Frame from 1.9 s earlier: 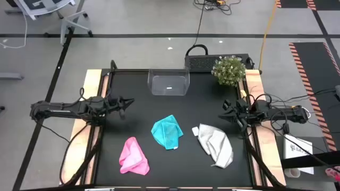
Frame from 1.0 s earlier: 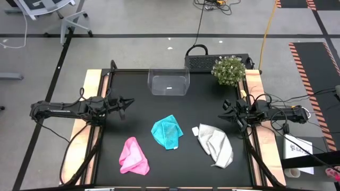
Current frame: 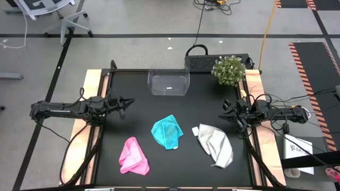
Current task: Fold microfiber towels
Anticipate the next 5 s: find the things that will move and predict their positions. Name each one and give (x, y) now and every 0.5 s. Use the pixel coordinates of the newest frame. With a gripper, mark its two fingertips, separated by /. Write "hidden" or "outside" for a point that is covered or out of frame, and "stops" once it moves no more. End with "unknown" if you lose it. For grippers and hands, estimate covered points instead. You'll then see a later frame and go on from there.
robot's right gripper: (217, 118)/(217, 118) (218, 118)/(218, 118) (216, 110)/(216, 110) (216, 105)/(216, 105) (215, 106)/(215, 106) (217, 102)/(217, 102) (214, 99)/(214, 99) (205, 113)/(205, 113) (214, 141)/(214, 141) (212, 154)/(213, 152) (217, 168)/(217, 164)

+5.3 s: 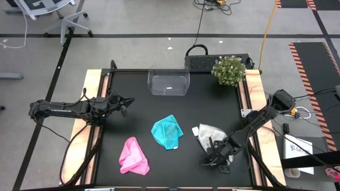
white microfiber towel: (215, 144) (214, 144) (214, 144) (207, 135) (201, 127) (196, 119) (195, 116) (193, 111) stops
teal microfiber towel: (167, 132) (167, 132) (167, 132) (167, 132) (167, 132) (167, 132) (167, 132) (167, 132) (167, 132) (153, 141) (138, 150)
pink microfiber towel: (133, 158) (133, 158) (133, 158) (133, 158) (133, 158) (133, 158) (133, 158) (133, 158) (133, 158) (128, 164) (122, 171)
robot's left gripper: (135, 99)/(135, 100) (135, 99)/(135, 100) (135, 98)/(136, 99) (155, 111)/(155, 112) (163, 102)/(163, 103) (163, 101)/(163, 102) (165, 101)/(166, 103) (165, 119)/(165, 120) (164, 127)/(164, 127) (145, 143)/(145, 144) (140, 145)/(140, 145)
robot's right gripper: (218, 168)/(217, 164) (213, 165)/(213, 161) (211, 162)/(211, 162) (210, 158)/(210, 158) (194, 137)/(194, 137) (203, 101)/(203, 101) (199, 90)/(199, 90) (199, 84)/(199, 84) (199, 85)/(199, 85) (201, 86)/(201, 86) (201, 88)/(201, 88)

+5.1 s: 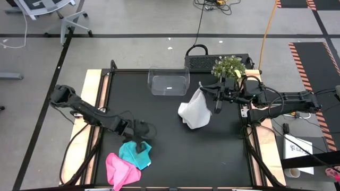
white microfiber towel: (195, 111) (195, 116) (195, 121) (194, 123) (193, 124) (190, 130) (189, 133) (189, 134) stops
robot's left gripper: (148, 138)/(148, 138) (162, 108)/(162, 108) (168, 100)/(169, 100) (182, 105)/(182, 105) (193, 115)/(193, 115) (180, 125)/(180, 125) (186, 126)/(186, 126) (185, 120)/(185, 123) (187, 114)/(187, 118) (185, 112)/(185, 116) (185, 114)/(185, 118)
robot's right gripper: (201, 87)/(201, 87) (196, 116)/(196, 116) (212, 137)/(212, 137) (206, 145)/(206, 145) (204, 141)/(204, 141) (207, 138)/(207, 138) (211, 136)/(211, 136) (211, 136)/(211, 136) (211, 136)/(211, 136) (210, 133)/(210, 133) (210, 133)/(210, 133)

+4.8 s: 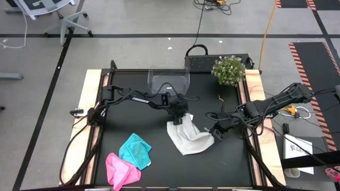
white microfiber towel: (189, 136) (189, 136) (189, 133) (188, 128) (188, 121) (183, 105) (183, 96) (174, 86) (180, 75) (182, 87) (182, 107)
robot's left gripper: (185, 112)/(185, 116) (186, 116)/(186, 120) (185, 112)/(185, 115) (186, 113)/(186, 113) (185, 100)/(185, 100) (164, 82)/(164, 82) (154, 82)/(154, 82) (151, 60)/(151, 60) (153, 56)/(153, 56) (160, 75)/(160, 75) (156, 102)/(156, 102)
robot's right gripper: (210, 133)/(210, 133) (209, 133)/(209, 133) (209, 133)/(209, 133) (209, 133)/(209, 133) (207, 128)/(207, 128) (206, 109)/(206, 109) (216, 79)/(216, 79) (207, 69)/(207, 69) (219, 53)/(219, 53) (218, 72)/(218, 72) (210, 110)/(210, 110)

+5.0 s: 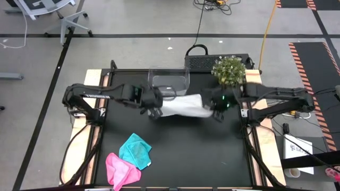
white microfiber towel: (182, 107) (178, 117) (177, 120) (176, 117) (174, 114) stops
robot's left gripper: (156, 102)/(156, 102) (155, 126)/(155, 126) (154, 130)/(154, 130) (152, 114)/(152, 114) (150, 108)/(150, 108) (148, 102)/(149, 103) (148, 101)/(150, 103) (157, 110)/(159, 113) (153, 123)/(153, 127) stops
robot's right gripper: (210, 110)/(210, 110) (207, 134)/(207, 134) (206, 140)/(206, 140) (203, 117)/(203, 117) (199, 104)/(199, 104) (201, 102)/(201, 102) (201, 101)/(202, 100) (194, 105)/(195, 102) (199, 127)/(199, 124) (200, 134)/(200, 130) (200, 135)/(199, 130)

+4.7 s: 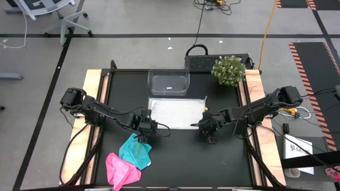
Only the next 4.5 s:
robot's right gripper: (201, 136)/(200, 131) (199, 132)/(199, 127) (199, 128)/(198, 124) (200, 128)/(200, 124) (203, 131)/(203, 127) (201, 130)/(200, 126) (198, 132)/(197, 128) stops

